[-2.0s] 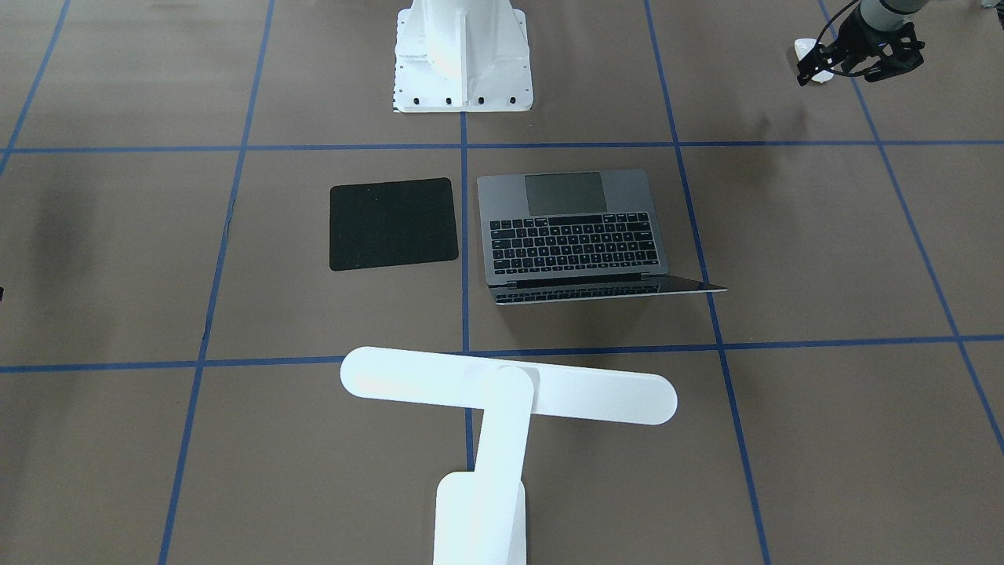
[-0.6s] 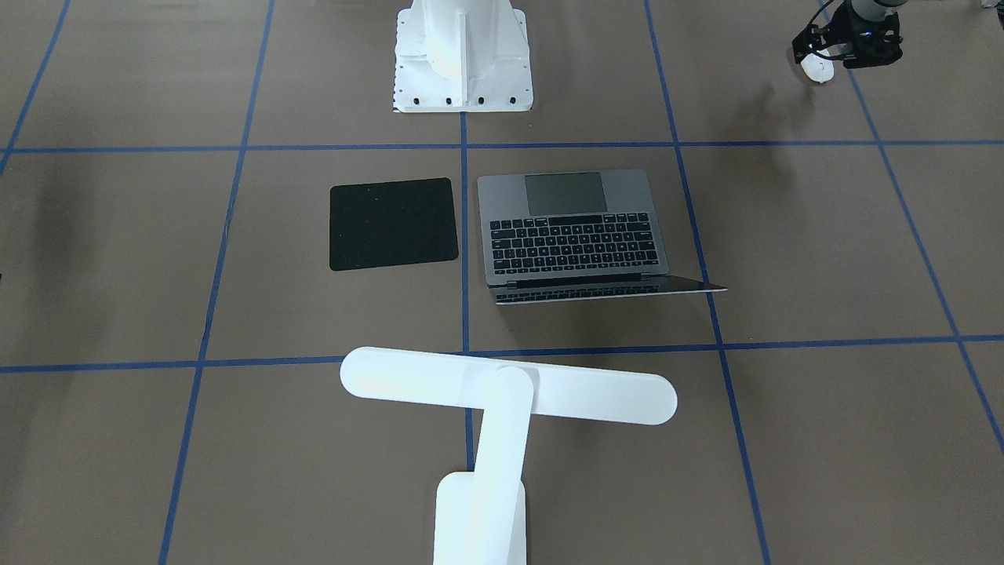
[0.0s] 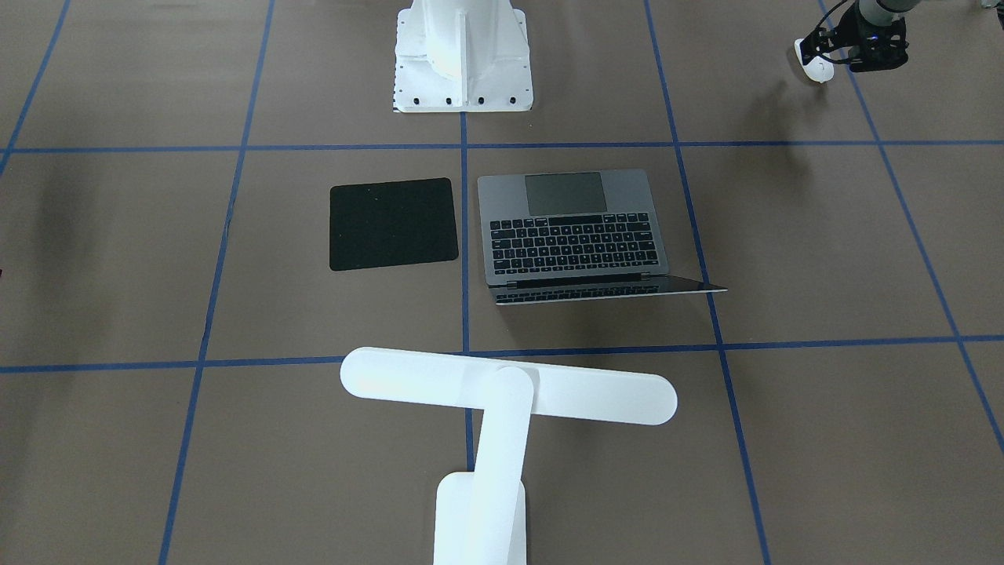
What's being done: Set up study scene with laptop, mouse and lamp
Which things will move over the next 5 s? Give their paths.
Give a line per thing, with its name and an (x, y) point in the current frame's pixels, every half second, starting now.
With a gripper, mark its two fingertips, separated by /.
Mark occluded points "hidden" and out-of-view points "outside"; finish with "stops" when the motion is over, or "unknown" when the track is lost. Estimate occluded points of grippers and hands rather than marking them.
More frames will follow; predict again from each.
white computer mouse: (813, 60) (813, 60) (813, 60) (813, 60) (813, 60) (813, 60) (813, 60) (810, 56) (803, 49) (774, 34) (762, 61)
robot's left gripper: (847, 57)/(804, 61) (827, 54)/(785, 58) (831, 52)/(789, 55) (838, 54)/(796, 57) (837, 55)/(795, 58) (829, 56)/(792, 58) (823, 56)/(794, 58) (824, 55)/(797, 57) (811, 45)/(786, 45) (783, 31)/(759, 29) (780, 36)/(757, 36)

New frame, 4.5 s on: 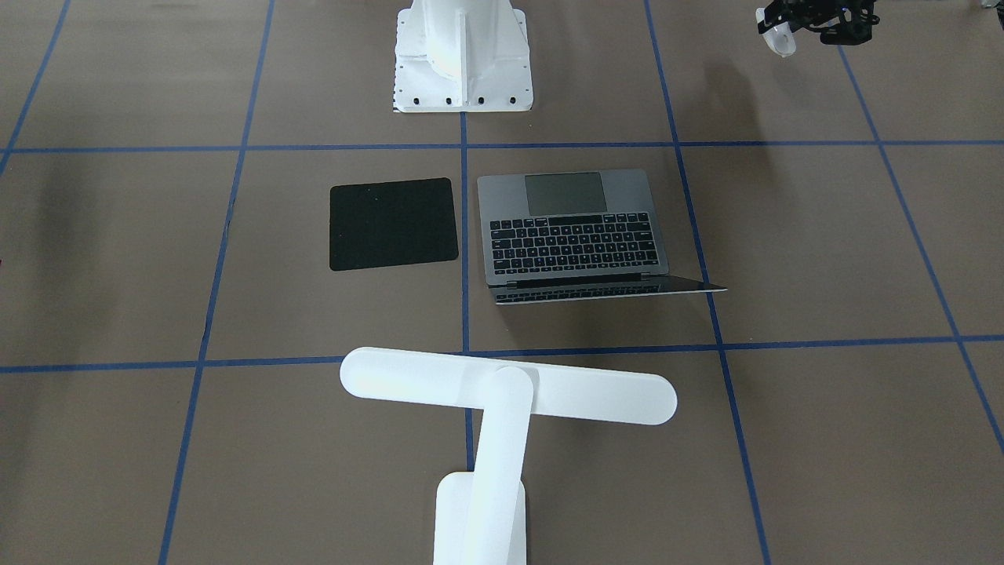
white computer mouse: (775, 33) (763, 60) (750, 87) (736, 115) (710, 143) (631, 149) (550, 156) (472, 171) (421, 195) (413, 204) (405, 214)
robot's left gripper: (784, 31)/(760, 30) (780, 36)/(757, 35) (760, 70)/(737, 69) (745, 113)/(721, 113) (722, 141)/(696, 144) (659, 146)/(628, 151) (559, 148)/(526, 154) (476, 162)/(442, 169) (430, 186)/(395, 194) (413, 209)/(379, 217) (415, 211)/(382, 218)

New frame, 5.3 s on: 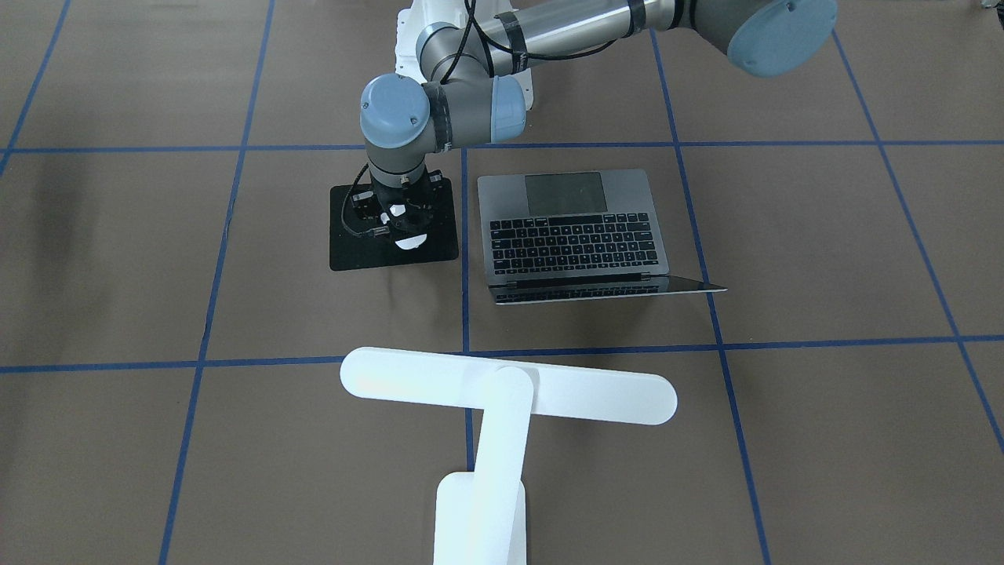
robot's left gripper: (416, 210)/(381, 218) (421, 207)/(371, 219) (459, 207)/(407, 214) (605, 207)/(550, 204) (797, 196)/(736, 192) outside/(962, 210) outside outside outside stops

